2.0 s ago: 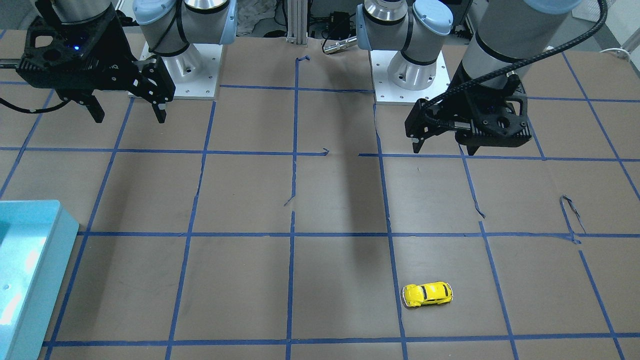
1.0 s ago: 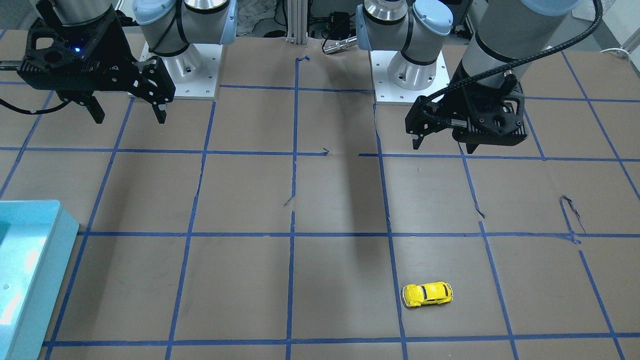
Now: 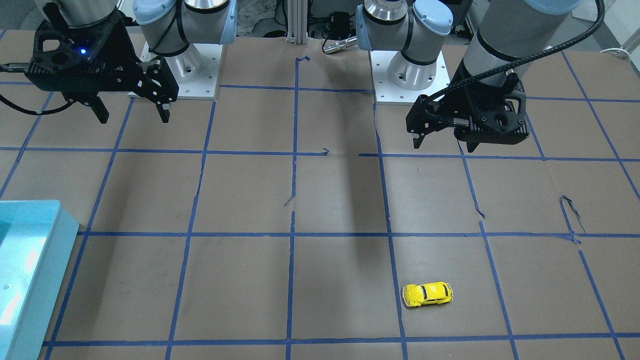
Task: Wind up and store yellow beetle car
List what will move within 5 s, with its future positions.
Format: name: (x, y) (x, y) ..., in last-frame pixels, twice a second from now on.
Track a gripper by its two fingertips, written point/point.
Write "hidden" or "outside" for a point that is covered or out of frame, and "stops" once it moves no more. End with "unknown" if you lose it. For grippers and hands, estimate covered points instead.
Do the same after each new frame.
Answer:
robot's left gripper: (468, 149)/(419, 146) (468, 149)/(419, 146) (468, 151)/(419, 148) (472, 172)/(425, 178) (487, 182)/(453, 204) (465, 197)/(450, 231) (443, 230)/(437, 267) (435, 255)/(435, 294) (435, 268)/(437, 307) (435, 272)/(438, 311) (434, 276)/(437, 313)

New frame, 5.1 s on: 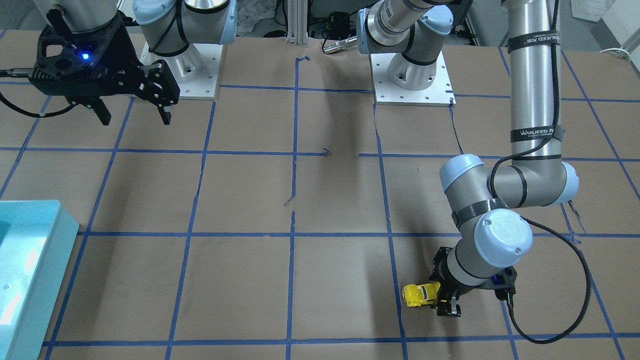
yellow beetle toy car: (428, 294) (414, 290) (397, 283) (382, 278) (388, 280) (394, 282) (404, 283) (428, 284) (451, 285) (467, 285) (475, 284)
robot's left gripper: (434, 278)/(437, 311) (430, 286)/(431, 305) (407, 279)/(407, 298) (388, 270)/(387, 289) (388, 273)/(387, 291) (395, 274)/(394, 293) (412, 276)/(411, 294) (438, 277)/(438, 295) (457, 277)/(458, 295) (480, 277)/(481, 295) (494, 274)/(495, 292)

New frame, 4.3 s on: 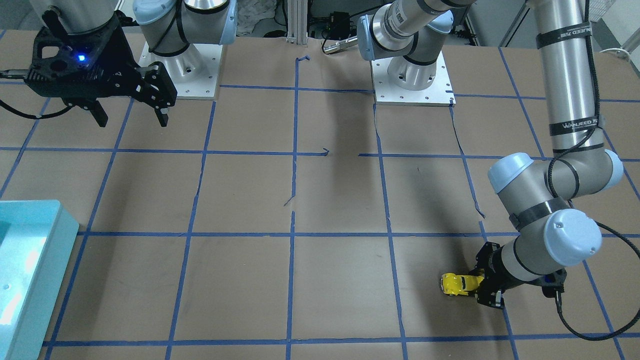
yellow beetle toy car: (465, 285) (472, 284) (480, 283) (479, 282) (415, 277) (351, 273) (333, 272) (326, 271) stops
robot's left gripper: (472, 277)/(473, 295) (491, 275)/(492, 293) (503, 273)/(505, 291) (512, 265)/(517, 299) (508, 260)/(511, 298) (505, 245)/(500, 283) (516, 228)/(503, 264) (538, 200)/(507, 226) (539, 170)/(496, 182) (521, 155)/(476, 162) (517, 147)/(470, 152)
robot's right gripper: (163, 123)/(107, 123) (163, 124)/(107, 123) (163, 124)/(107, 124) (163, 124)/(106, 123) (162, 124)/(106, 123) (162, 124)/(106, 124) (161, 124)/(105, 124) (163, 122)/(107, 122) (218, 142)/(166, 149) (305, 199)/(268, 227) (323, 234)/(313, 272)

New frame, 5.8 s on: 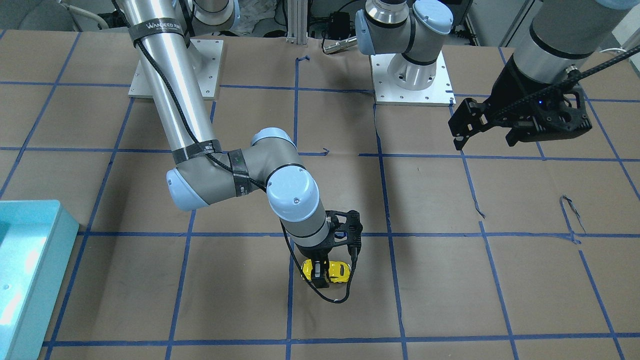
yellow beetle toy car: (326, 271) (325, 268) (300, 262) (174, 257) (46, 253) hidden hidden hidden (8, 289) stops
robot's left gripper: (508, 144)/(460, 148) (504, 144)/(455, 147) (503, 139)/(454, 142) (501, 141)/(452, 143) (484, 139)/(436, 138) (473, 134)/(423, 130) (473, 132)/(424, 128) stops
robot's right gripper: (326, 245)/(326, 281) (324, 256)/(324, 273) (301, 250)/(297, 268) (162, 239)/(147, 260) (10, 236)/outside outside outside outside outside (6, 242)/outside (89, 199)/(36, 234)

